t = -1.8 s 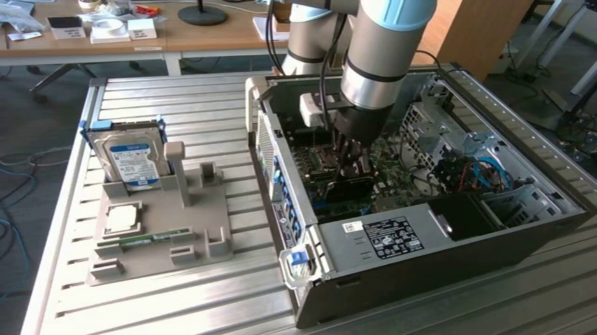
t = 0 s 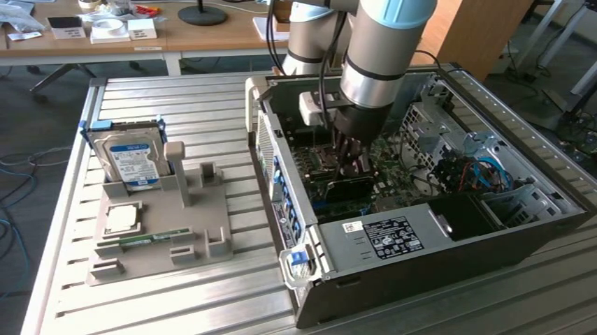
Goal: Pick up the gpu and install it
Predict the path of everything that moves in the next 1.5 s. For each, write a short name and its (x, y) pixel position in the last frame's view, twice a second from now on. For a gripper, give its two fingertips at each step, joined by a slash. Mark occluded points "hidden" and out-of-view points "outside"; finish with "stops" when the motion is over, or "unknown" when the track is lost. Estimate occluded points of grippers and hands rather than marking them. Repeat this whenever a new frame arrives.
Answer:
black robot gripper: (342, 177)/(340, 173) (343, 171)/(341, 168) (345, 165)/(343, 161) (347, 158)/(345, 154)

